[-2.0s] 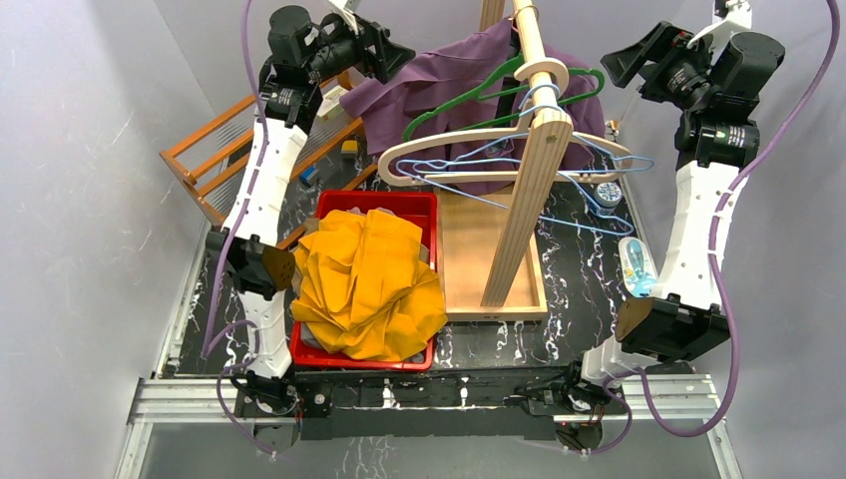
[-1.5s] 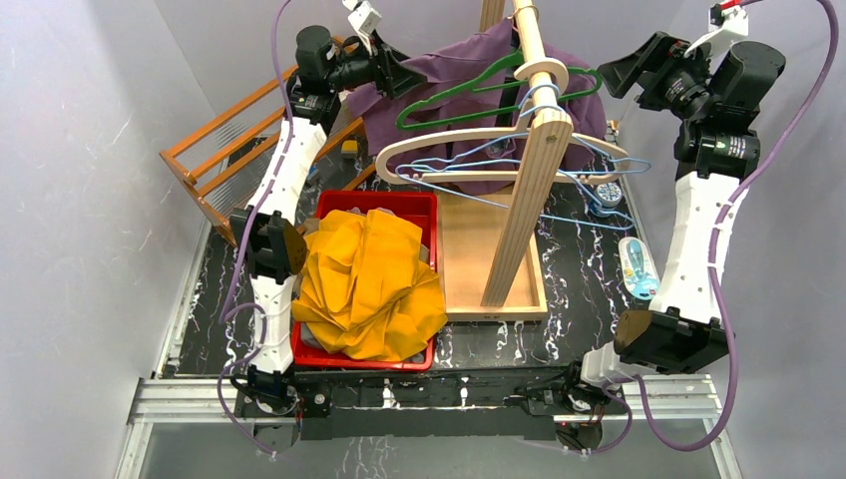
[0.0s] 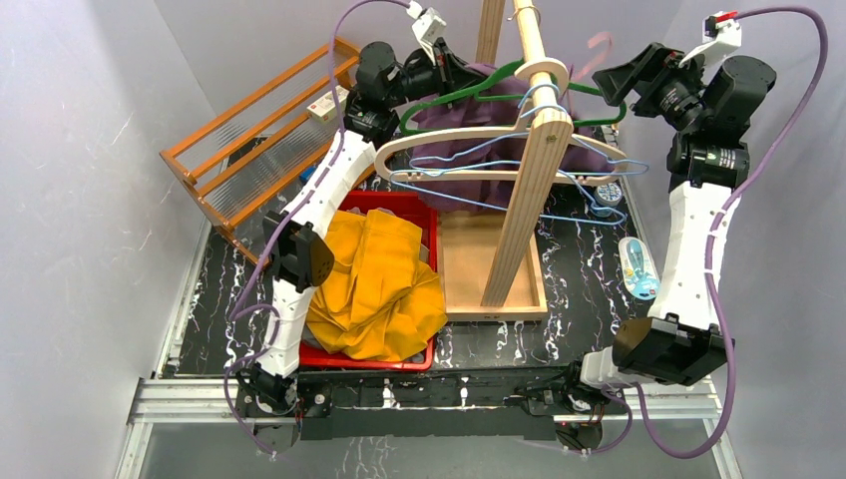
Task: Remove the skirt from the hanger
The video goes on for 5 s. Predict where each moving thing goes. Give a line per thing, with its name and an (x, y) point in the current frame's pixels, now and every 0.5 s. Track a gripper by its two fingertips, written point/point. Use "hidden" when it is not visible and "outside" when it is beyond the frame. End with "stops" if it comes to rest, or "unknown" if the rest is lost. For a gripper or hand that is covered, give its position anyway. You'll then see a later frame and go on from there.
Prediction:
purple skirt: (502, 139) (483, 186) (478, 193) (478, 193) (479, 195) (486, 205) (483, 208) (476, 209) (477, 210) (450, 178) (386, 136)
pink wire hanger: (545, 101) hidden hidden hidden (503, 183) (508, 196) (508, 201) (512, 199) (527, 201) (541, 205) (548, 208)
green plastic hanger: (513, 101) (522, 94) (488, 103) (512, 95) (503, 96) (513, 93) (500, 95) stops
light wooden hanger: (502, 152) (505, 155) (501, 154) (507, 156) (503, 159) (507, 164) (501, 160) (509, 161) (520, 156) (508, 161) (503, 163)
robot's left gripper: (490, 77)/(491, 77) (464, 131)/(464, 131) (453, 138)/(453, 138) (450, 137)/(450, 137) (453, 147)/(453, 147) (467, 166)/(467, 166) (464, 173)/(464, 174) (426, 177)/(436, 179) (425, 188)/(434, 190) (404, 166)/(404, 166) (352, 100)/(352, 100)
robot's right gripper: (596, 72)/(631, 78) (623, 106)/(656, 126) (621, 160)/(651, 187) (559, 193)/(582, 212) (540, 164)/(555, 171) (528, 153)/(537, 165) (522, 161)/(523, 163) (531, 149)/(531, 149) (539, 147)/(539, 147) (547, 146)/(547, 146) (570, 164)/(570, 164)

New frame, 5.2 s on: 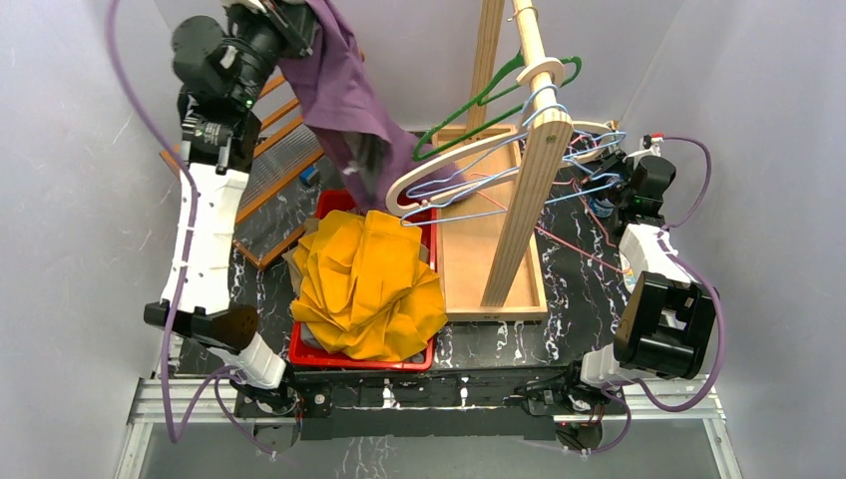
purple skirt: (357, 119) (303, 120) (313, 160) (334, 207) (356, 236) (367, 250) stops
robot's left gripper: outside outside outside (296, 105)/(296, 105) (365, 229)/(365, 229) (390, 258)/(390, 258) (390, 297)/(392, 296) (372, 266)/(395, 267) (361, 240)/(390, 250) (357, 188)/(380, 188) (424, 179)/(437, 177)
robot's right gripper: (570, 165)/(570, 165) (570, 160)/(570, 160) (571, 159)/(571, 159) (576, 153)/(577, 153) (584, 152)/(585, 152) (584, 153)/(584, 154) (582, 155)/(582, 156) (582, 156)/(582, 156) (577, 159)/(577, 159) (570, 160)/(570, 161) (555, 155)/(555, 155)

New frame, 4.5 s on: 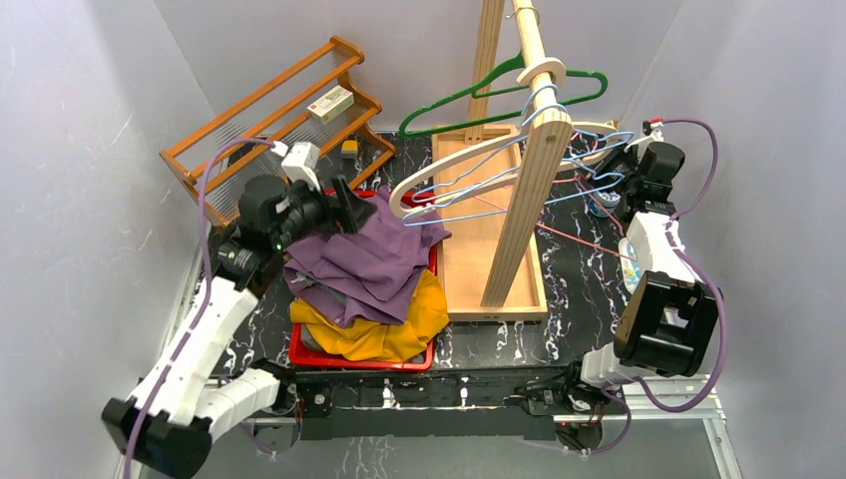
pink wire hanger: (545, 201) (543, 201) (542, 201) (542, 201) (542, 201) (534, 204) (525, 207) (518, 196) (515, 140) (513, 95) (514, 92)
robot's left gripper: (348, 201)/(375, 205) (404, 174)/(418, 171) (451, 189)/(458, 188) (471, 192)/(472, 192) (470, 193)/(470, 193) (465, 174)/(465, 174) (464, 183)/(464, 183) (450, 167)/(450, 167) (431, 105)/(431, 105) (440, 86)/(440, 86) (441, 76)/(441, 76)
robot's right gripper: (572, 161)/(573, 161) (558, 156)/(558, 157) (554, 154)/(555, 154) (554, 154)/(554, 155) (554, 155)/(554, 155) (559, 156)/(559, 156) (544, 150)/(565, 167) (556, 159)/(582, 177) (561, 161)/(589, 179) (568, 153)/(598, 170) (568, 153)/(598, 170)

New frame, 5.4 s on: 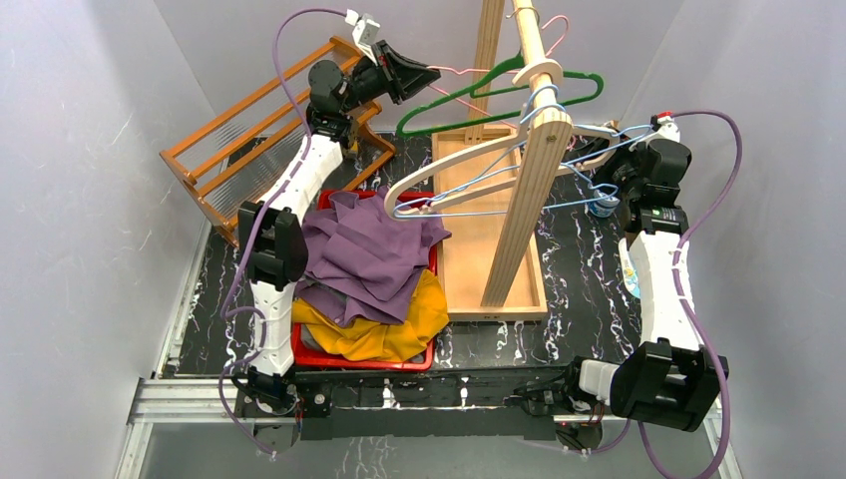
pink wire hanger: (516, 90) (507, 72) (498, 52) (489, 68) (480, 87) (473, 96) (468, 101) (469, 103) (472, 99) (482, 84) (492, 69)
robot's left gripper: (438, 71)/(438, 71) (425, 56)/(425, 56) (415, 28)/(415, 28) (394, 14)/(394, 14) (407, 22)/(407, 22) (408, 36)/(408, 36) (408, 38)/(408, 38) (412, 43)/(412, 43) (409, 38)/(409, 38) (440, 32)/(440, 32) (438, 13)/(438, 13)
robot's right gripper: (569, 153)/(598, 170) (570, 152)/(598, 169) (570, 152)/(599, 169) (570, 151)/(600, 169) (569, 158)/(598, 176) (565, 170)/(583, 191) (524, 169)/(535, 183) (513, 178)/(523, 185) (511, 173)/(511, 173) (530, 161)/(530, 161) (539, 136)/(539, 136)

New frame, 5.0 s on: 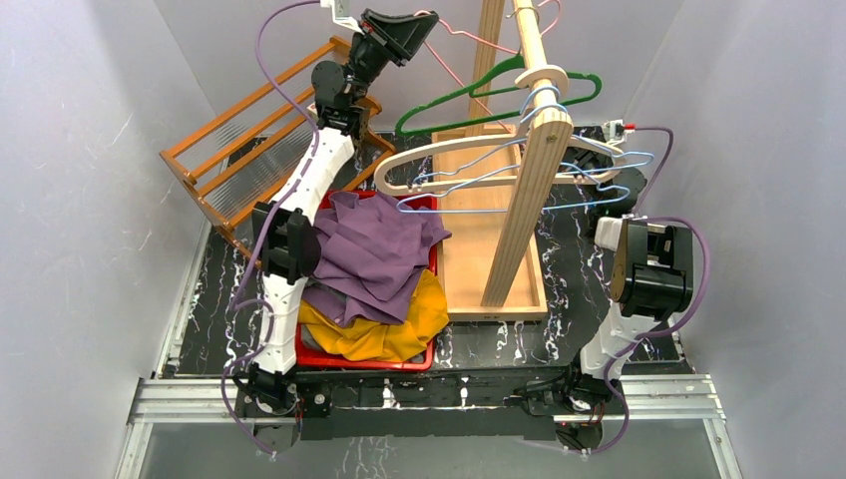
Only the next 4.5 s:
pink wire hanger: (492, 69) (492, 56) (486, 57) (474, 62) (479, 72) (484, 73) (486, 70) (487, 68) (490, 67) (502, 73)
robot's left gripper: (440, 18)/(440, 18) (433, 10)/(433, 10) (412, 6)/(412, 6) (388, 24)/(388, 24) (401, 62)/(401, 62) (399, 86)/(404, 86) (353, 89)/(374, 82) (305, 83)/(334, 73) (259, 40)/(311, 54) (206, 116)/(266, 129)
robot's right gripper: (537, 143)/(537, 143) (539, 129)/(539, 129) (534, 124)/(534, 124) (532, 121)/(532, 121) (564, 118)/(571, 130) (590, 139)/(606, 159) (616, 132)/(646, 154) (644, 71)/(683, 88) (601, 80)/(651, 73) (657, 148)/(724, 153)

